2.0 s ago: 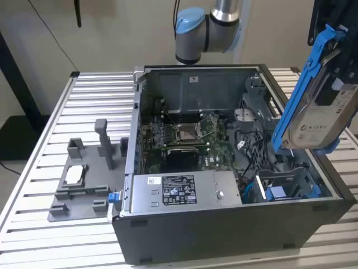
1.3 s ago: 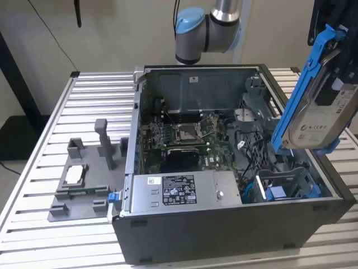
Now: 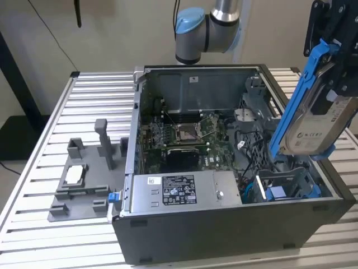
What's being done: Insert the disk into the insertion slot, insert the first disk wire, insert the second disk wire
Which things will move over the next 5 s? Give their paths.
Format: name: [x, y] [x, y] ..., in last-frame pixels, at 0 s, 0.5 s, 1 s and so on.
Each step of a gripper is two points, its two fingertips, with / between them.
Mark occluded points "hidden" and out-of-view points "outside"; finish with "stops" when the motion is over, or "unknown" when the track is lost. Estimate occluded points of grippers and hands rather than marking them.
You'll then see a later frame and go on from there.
hard disk in blue caddy: [322, 107] [320, 112] [318, 118] [315, 124] [313, 130] [311, 135] [309, 138] [306, 142] [304, 145] [303, 147] [300, 152]
gripper: [309, 94]/[316, 105] [308, 98]/[316, 109] [305, 103]/[313, 115] [303, 108]/[310, 119] [300, 113]/[307, 124] [298, 117]/[305, 128] [296, 121]/[303, 132] [294, 124]/[300, 135] [292, 125]/[298, 136] [291, 127]/[297, 137] [290, 130]/[296, 141]

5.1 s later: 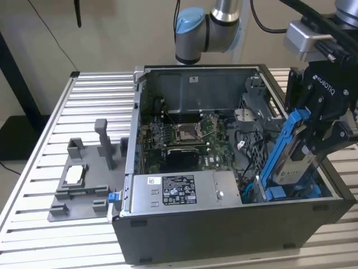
hard disk in blue caddy: [299, 153] [298, 156] [297, 158] [295, 161] [293, 166] stops
gripper: [289, 131]/[295, 141] [287, 134]/[293, 145] [286, 137]/[291, 147] [285, 137]/[291, 147] [285, 137]/[291, 148] [285, 135]/[292, 149] [284, 135]/[292, 150] [284, 135]/[292, 150] [284, 135]/[292, 150] [285, 132]/[295, 150] [287, 135]/[293, 146]

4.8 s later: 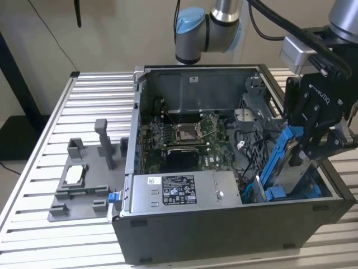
hard disk in blue caddy: [293, 165] [291, 166] [285, 177] [275, 198] stops

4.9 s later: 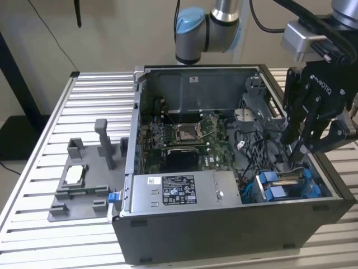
gripper: [286, 129]/[293, 143] [286, 128]/[293, 142] [287, 126]/[295, 139] [291, 122]/[299, 135] [296, 119]/[303, 132] [296, 119]/[304, 132] [297, 116]/[304, 130] [296, 115]/[303, 129] [294, 118]/[301, 131] [294, 121]/[299, 130] [294, 123]/[296, 128]

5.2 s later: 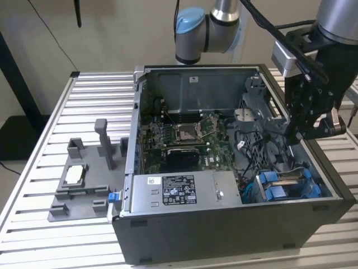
gripper: [293, 124]/[296, 128] [291, 124]/[293, 129] [289, 126]/[292, 131] [290, 130]/[292, 134] [293, 135]/[296, 139] [297, 138]/[300, 142] [300, 140]/[302, 145] [300, 141]/[302, 146] [300, 142]/[302, 147] [301, 143]/[303, 147] [300, 145]/[302, 150]

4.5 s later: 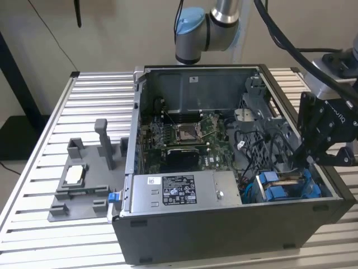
gripper: [301, 143]/[303, 147] [300, 145]/[302, 150] [298, 146]/[300, 151] [297, 147]/[299, 152] [297, 148]/[299, 152] [297, 149]/[299, 153] [297, 149]/[299, 153] [297, 150]/[299, 154] [297, 151]/[298, 155] [296, 151]/[298, 156] [298, 144]/[302, 155]

